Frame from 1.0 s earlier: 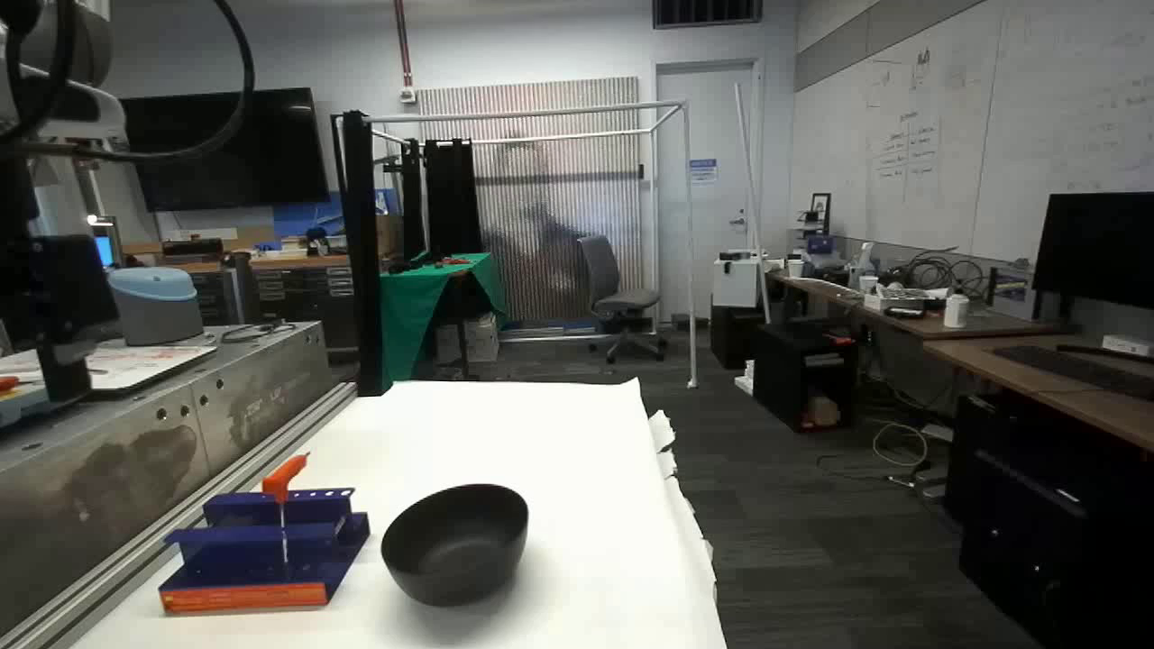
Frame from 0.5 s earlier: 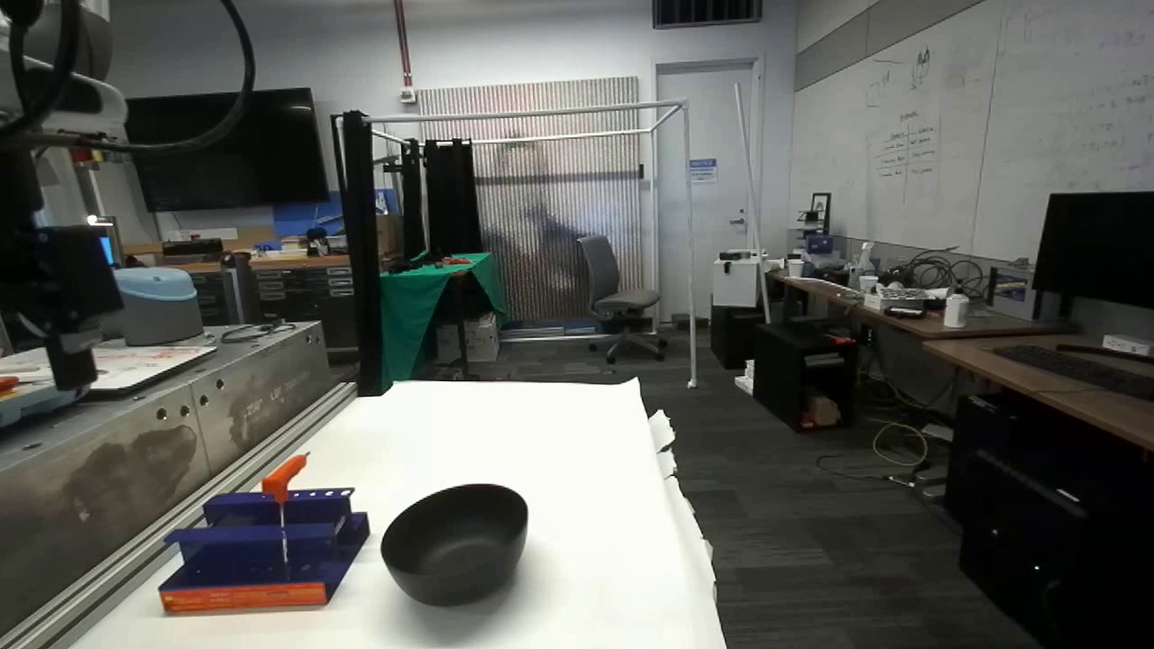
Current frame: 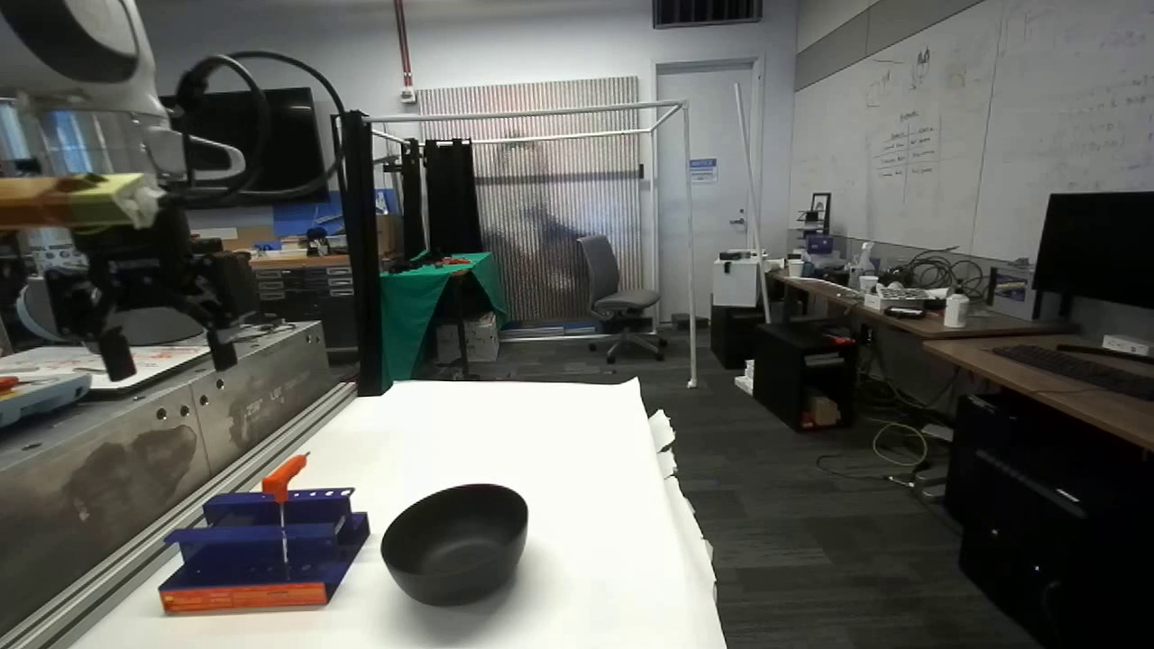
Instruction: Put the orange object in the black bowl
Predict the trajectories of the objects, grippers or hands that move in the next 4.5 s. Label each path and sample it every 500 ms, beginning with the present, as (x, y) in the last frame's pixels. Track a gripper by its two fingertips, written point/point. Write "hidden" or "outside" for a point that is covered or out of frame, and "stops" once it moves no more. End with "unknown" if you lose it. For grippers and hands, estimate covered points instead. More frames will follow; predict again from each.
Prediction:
orange T-handle hex key: (283, 494) (283, 494) (282, 495) (278, 495) (284, 474) (315, 420) (354, 411) (406, 471) (423, 512) (424, 517)
gripper: (224, 366)/(127, 376) (295, 428)/(214, 435) (319, 470)/(243, 476) (295, 495)/(260, 498) (283, 459)/(265, 461) (271, 369)/(254, 373) (377, 401)/(365, 409) (415, 467)/(404, 474) (405, 455)/(368, 474) (330, 426)/(269, 435)

